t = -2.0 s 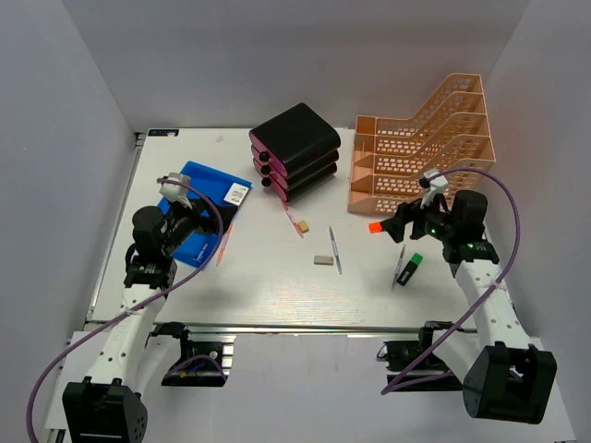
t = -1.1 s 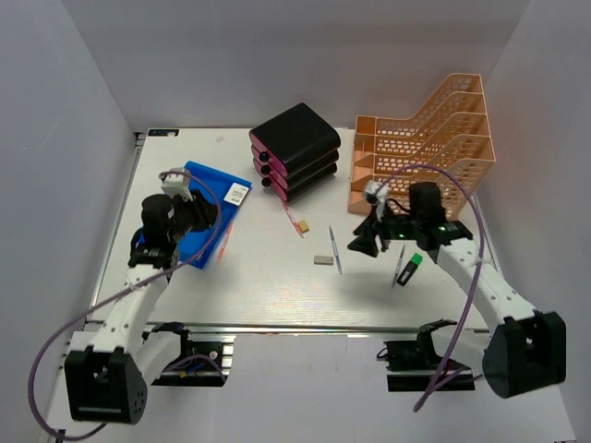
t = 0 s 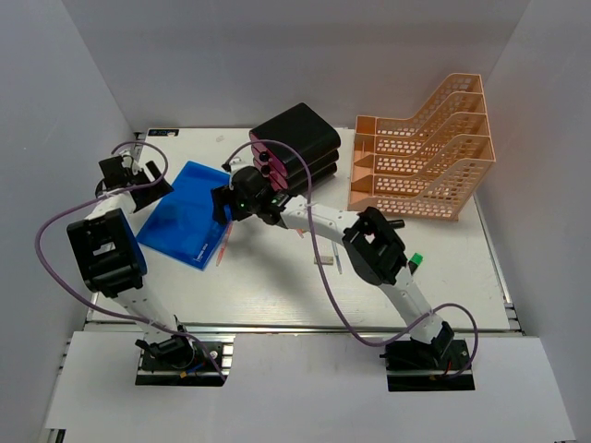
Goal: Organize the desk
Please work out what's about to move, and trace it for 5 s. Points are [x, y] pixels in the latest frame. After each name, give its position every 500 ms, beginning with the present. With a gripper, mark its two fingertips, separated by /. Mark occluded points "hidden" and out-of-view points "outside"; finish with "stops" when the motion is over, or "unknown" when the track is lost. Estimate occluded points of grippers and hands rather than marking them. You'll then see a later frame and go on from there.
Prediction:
blue plastic folder: [195, 213] [195, 213] [195, 213] [191, 213] [189, 213] [187, 213] [185, 213] [188, 213] [195, 206] [207, 176] [252, 146]
orange pen: [224, 244] [224, 244] [224, 244] [224, 244] [224, 244] [224, 244] [225, 244] [228, 243] [251, 241] [272, 239] [287, 236]
robot's left gripper: [149, 201]/[170, 189] [150, 206]/[170, 196] [152, 206]/[171, 196] [154, 206]/[170, 198] [153, 205]/[169, 198] [154, 204]/[169, 197] [157, 204]/[172, 198] [158, 209]/[175, 202] [154, 208]/[175, 195] [155, 191]/[177, 181] [191, 194]/[205, 194]
robot's right gripper: [215, 216]/[237, 207] [215, 216]/[238, 209] [215, 216]/[238, 212] [210, 212]/[232, 209] [208, 207]/[228, 206] [205, 209]/[222, 207] [202, 215]/[215, 213] [207, 215]/[211, 214] [211, 200]/[214, 200] [220, 173]/[222, 172] [276, 147]/[277, 146]

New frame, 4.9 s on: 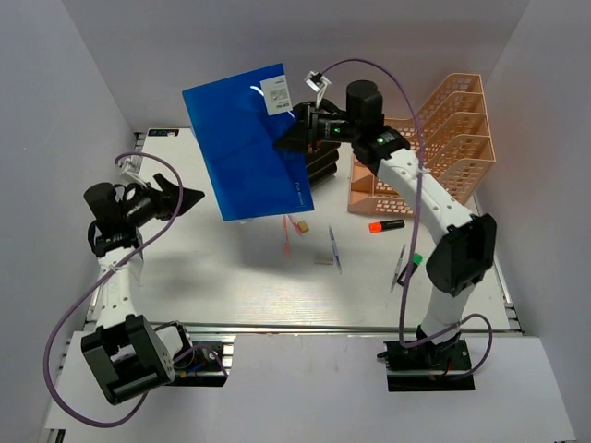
blue plastic folder: [249, 143] [262, 161] [268, 171] [269, 167] [286, 144] [287, 138] [272, 153] [262, 161] [262, 161] [259, 140] [268, 105]
robot's left gripper: [188, 195]/[202, 193] [205, 191]/[211, 197] [219, 192]/[219, 197] [222, 192]/[220, 193] [211, 182]/[215, 188] [217, 183]/[219, 190] [227, 185]/[227, 192] [236, 184]/[235, 193] [243, 182]/[243, 182] [244, 165]/[244, 166] [250, 132]/[250, 133]
robot's right gripper: [272, 145]/[273, 144] [291, 161]/[291, 160] [300, 171]/[300, 169] [298, 169]/[298, 167] [318, 147]/[318, 146] [321, 139]/[321, 137] [304, 151]/[304, 150] [293, 157]/[293, 156] [292, 157]/[292, 156] [300, 160]/[308, 144] [372, 174]/[373, 174]

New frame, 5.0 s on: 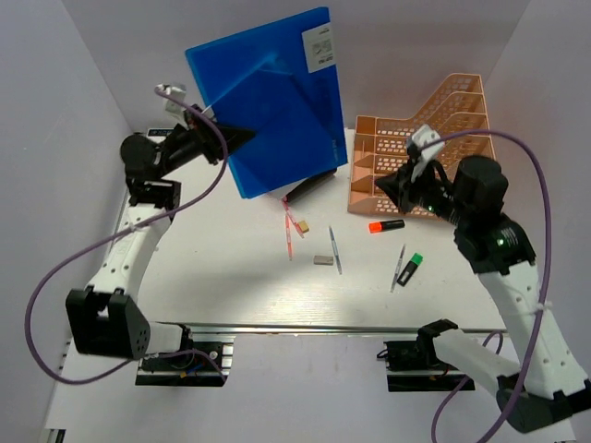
blue plastic folder: [269, 103] [366, 108] [383, 119] [393, 114] [401, 113] [410, 115] [422, 124] [429, 135] [430, 134] stops
robot's left gripper: [255, 129]/[255, 130] [339, 123]/[339, 123] [357, 133]/[358, 133] [366, 128]/[367, 128] [373, 122]/[373, 122] [383, 135]/[383, 135] [398, 137]/[398, 137] [404, 150]/[404, 150] stops
robot's right gripper: [375, 179]/[375, 179] [382, 221]/[382, 221] [379, 270]/[379, 270] [406, 221]/[406, 221] [489, 139]/[489, 139] [493, 143]/[493, 143] [484, 154]/[484, 154] [477, 158]/[477, 158] [472, 163]/[472, 163] [466, 165]/[466, 165] [464, 165]/[464, 165]

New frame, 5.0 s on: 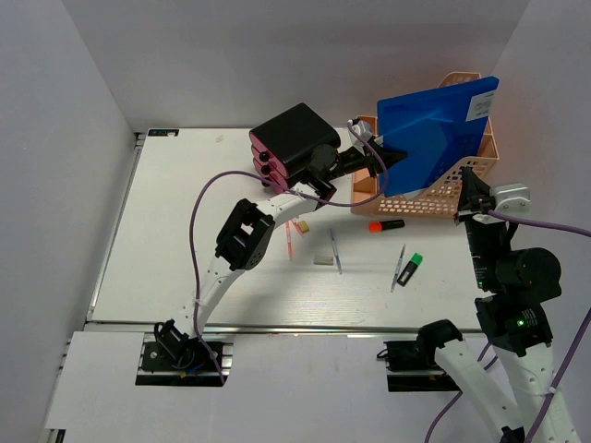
blue plastic folder: [433, 138] [429, 130] [428, 125] [428, 125] [428, 138] [428, 152] [434, 156] stops
robot's left gripper: [406, 150]/[406, 150] [405, 147]/[405, 147] [404, 142]/[404, 142] [404, 139]/[404, 139] [403, 152]/[403, 152] [401, 156]/[404, 161] [391, 149]/[403, 165] [351, 137]/[355, 141] [252, 196]/[280, 205] [239, 207]/[262, 207] [242, 168]/[261, 168]
robot's right gripper: [465, 165]/[465, 165] [464, 165]/[464, 165] [460, 169]/[460, 169] [458, 172]/[458, 172] [457, 174]/[457, 174] [457, 174]/[457, 174] [458, 180]/[458, 180] [415, 206]/[445, 191] [374, 231]/[380, 224] [357, 255]/[357, 255] [350, 262]/[357, 251]

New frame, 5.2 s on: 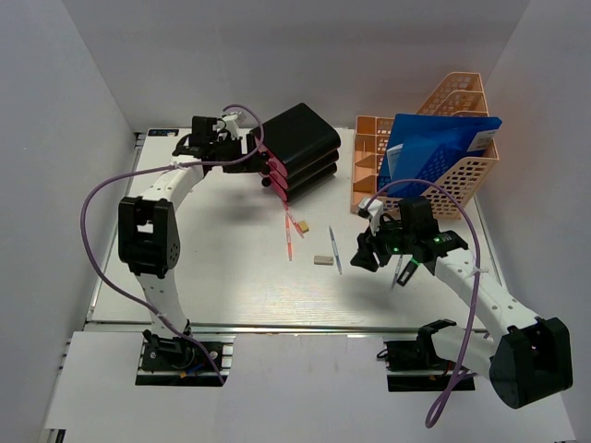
pink drawer with black knob: [280, 150] [280, 150] [280, 150] [280, 150] [279, 151] [270, 158] [265, 162] stops
gray eraser: [323, 260] [323, 260] [323, 260] [323, 260] [323, 260] [323, 260] [323, 260] [323, 260] [323, 260] [322, 257] [316, 237]
robot's left gripper: [249, 167]/[267, 168] [257, 157]/[269, 158] [264, 160]/[272, 162] [264, 154]/[270, 156] [263, 156]/[269, 158] [251, 168]/[257, 170] [236, 171]/[256, 174] [210, 174]/[235, 175] [204, 219]/[229, 219] [198, 218]/[225, 218] [197, 218]/[224, 218]
robot's right gripper: [350, 261]/[357, 250] [352, 261]/[359, 250] [352, 260]/[360, 249] [352, 259]/[360, 249] [353, 261]/[361, 250] [353, 260]/[362, 249] [354, 263]/[363, 251] [357, 268]/[361, 259] [334, 274]/[334, 252] [322, 262]/[323, 244] [322, 252]/[322, 252]

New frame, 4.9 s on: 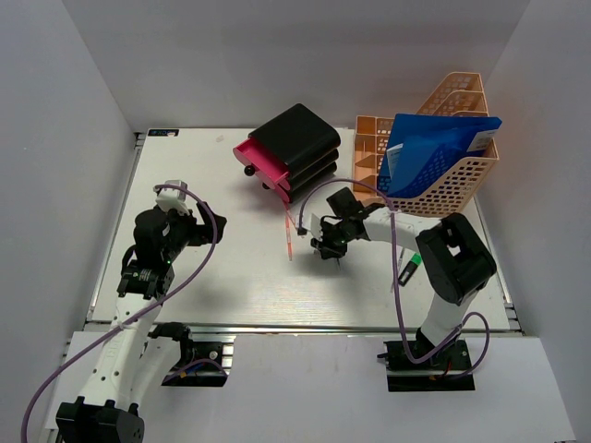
gray eraser: [321, 253] [300, 187] hidden hidden [267, 160] stops
robot's left gripper: [197, 218]/[224, 218] [196, 217]/[223, 218] [195, 218]/[222, 218] [195, 218]/[223, 218] [195, 218]/[223, 218] [210, 218]/[217, 219] [203, 218]/[225, 220] stops
robot's right gripper: [322, 256]/[323, 253] [303, 188]/[303, 185] [259, 157]/[260, 154] [260, 151]/[263, 146] [263, 147]/[263, 147] [319, 216]/[324, 209] [307, 239]/[318, 230] [300, 225]/[310, 218] stops

